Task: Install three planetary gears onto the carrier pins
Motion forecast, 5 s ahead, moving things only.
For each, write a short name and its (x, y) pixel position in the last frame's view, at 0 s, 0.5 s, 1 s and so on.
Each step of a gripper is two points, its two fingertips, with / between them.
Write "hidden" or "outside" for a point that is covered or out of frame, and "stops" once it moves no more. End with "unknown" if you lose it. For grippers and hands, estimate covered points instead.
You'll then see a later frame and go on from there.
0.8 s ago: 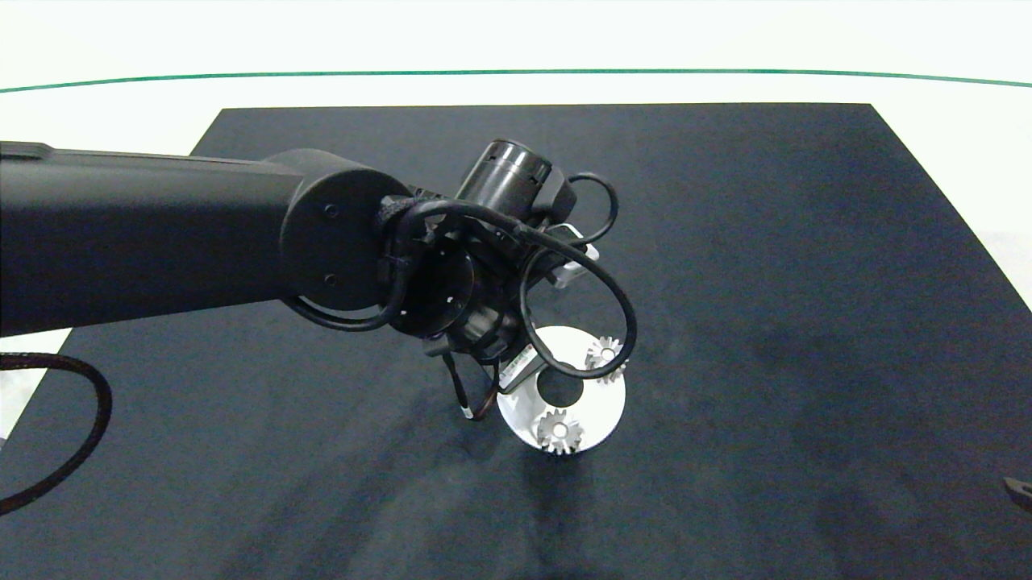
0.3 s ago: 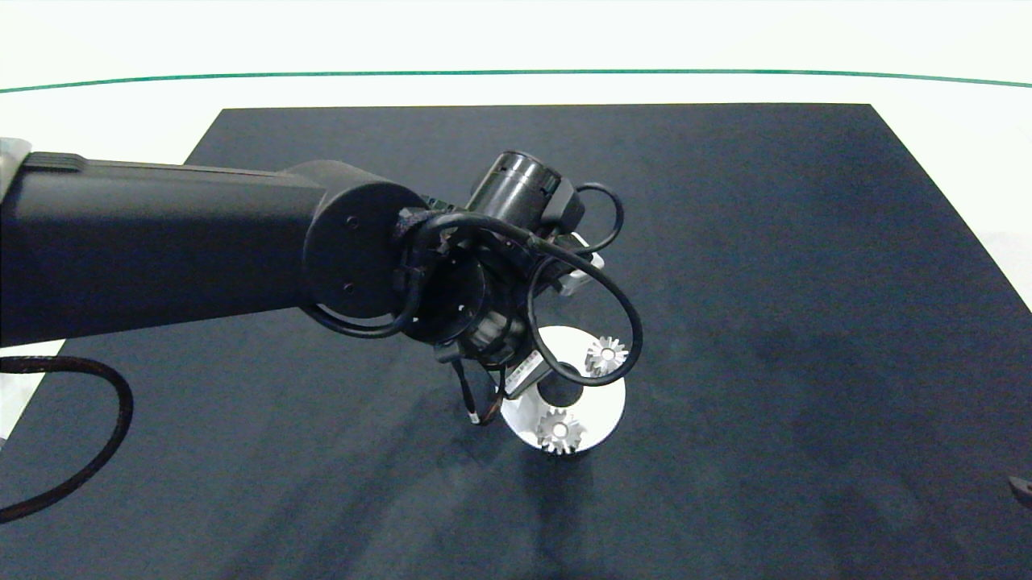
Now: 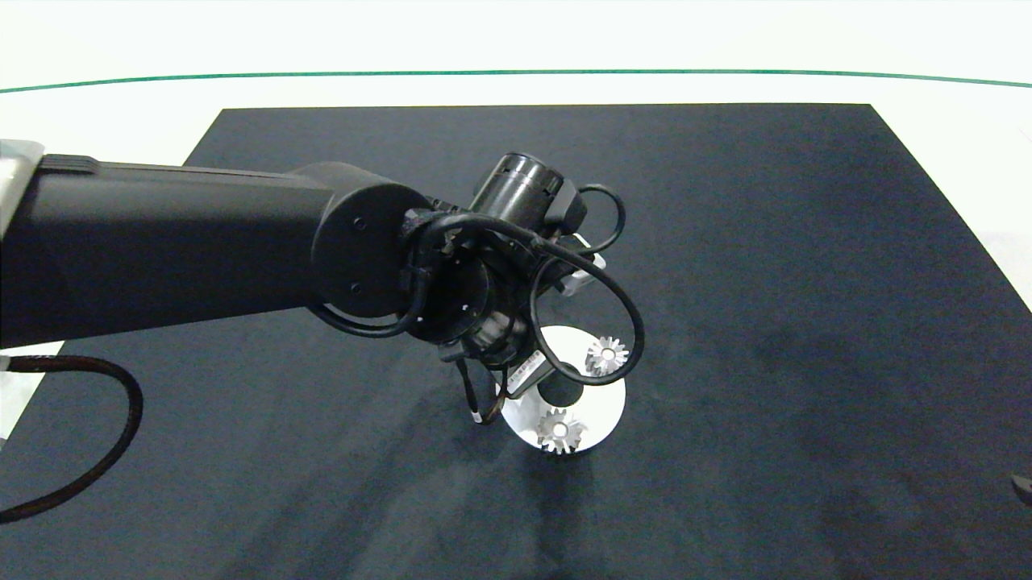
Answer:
robot's left gripper: (515, 341)/(515, 341) (515, 341)/(515, 341) (511, 340)/(511, 340) (512, 340)/(512, 340) (511, 343)/(511, 343) (514, 342)/(514, 342) (489, 308)/(540, 379) (489, 308)/(540, 379) (464, 312)/(514, 388) (310, 263)/(376, 332) outside/(66, 330)
robot's right gripper: (1022, 477)/outside (1023, 478)/outside (1024, 478)/outside (1025, 477)/outside (1025, 476)/outside (1023, 477)/outside (1023, 477)/outside (1023, 477)/outside (1024, 476)/outside (1023, 468)/outside outside

